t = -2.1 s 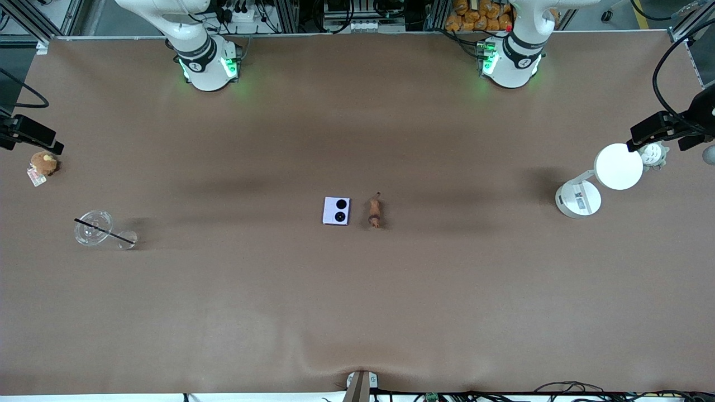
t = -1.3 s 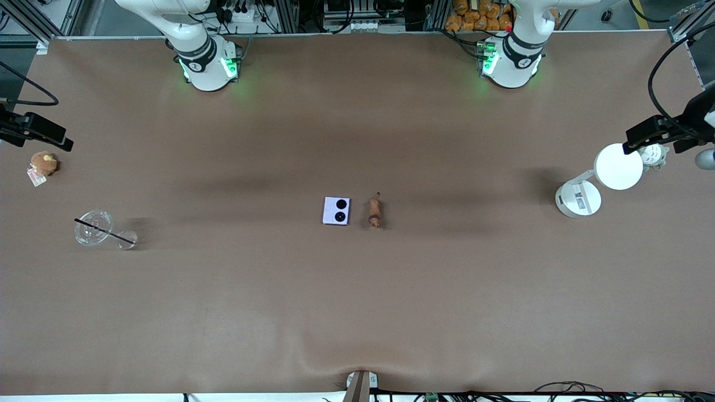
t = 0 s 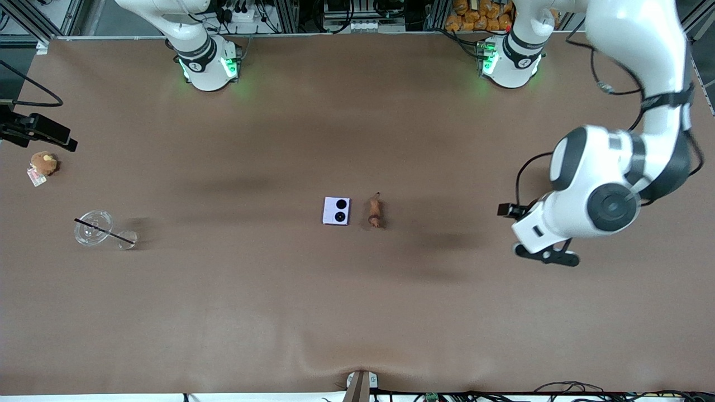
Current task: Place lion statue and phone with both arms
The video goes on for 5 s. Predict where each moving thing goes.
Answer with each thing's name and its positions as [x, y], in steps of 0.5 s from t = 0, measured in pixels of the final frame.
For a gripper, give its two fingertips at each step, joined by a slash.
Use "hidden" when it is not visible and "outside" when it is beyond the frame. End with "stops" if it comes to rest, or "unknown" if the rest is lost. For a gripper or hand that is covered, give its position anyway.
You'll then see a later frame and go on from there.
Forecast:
robot's left gripper: [507, 215]/[544, 221] [446, 235]/[479, 239] [379, 226]/[411, 223] [360, 213]/[390, 212] [368, 215]/[386, 215] [372, 218]/[383, 218] [408, 231]/[420, 231] [471, 220]/[483, 220] [514, 206]/[525, 206] [522, 205]/[533, 206] [528, 205]/[539, 206]
robot's right gripper: [28, 143]/[72, 146] [32, 143]/[76, 146] [47, 146]/[91, 148] [84, 156]/[126, 159] [113, 170]/[155, 174] [157, 182]/[198, 184] [210, 200]/[248, 198] [279, 206]/[312, 205] [309, 211]/[339, 210] [317, 211]/[346, 213] [320, 211]/[349, 215]

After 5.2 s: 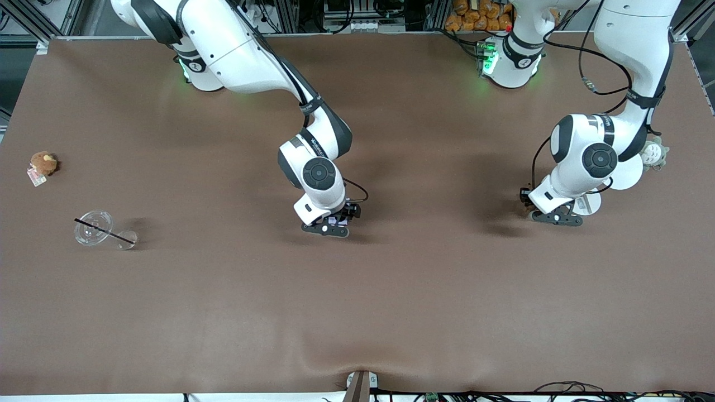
lavender folded phone: [336, 211] [336, 211] [303, 224] [245, 245] [187, 267] [167, 261] [155, 255] stops
robot's left gripper: [528, 205]/[539, 206] [526, 203]/[543, 205] [521, 200]/[551, 204] [546, 200]/[582, 204] [565, 207]/[607, 212] [591, 203]/[637, 207] [617, 162]/[661, 164] [614, 128]/[659, 127] [637, 120]/[687, 121] [634, 128]/[683, 130] [637, 127]/[686, 129]
robot's right gripper: [321, 212]/[349, 215] [321, 212]/[349, 216] [322, 216]/[346, 219] [258, 253]/[285, 259] [165, 277]/[194, 282] [153, 262]/[181, 266] [132, 260]/[159, 263] [139, 256]/[164, 259] [141, 254]/[166, 257] [137, 255]/[166, 258] [122, 266]/[152, 269]

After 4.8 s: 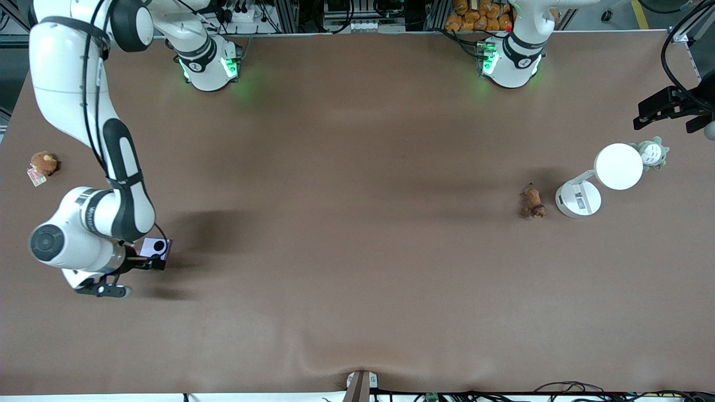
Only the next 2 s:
robot's right gripper: [131, 263]/[160, 266] [92, 256]/[126, 258] [55, 191]/[94, 190] [36, 131]/[80, 130] [29, 114]/[74, 114]

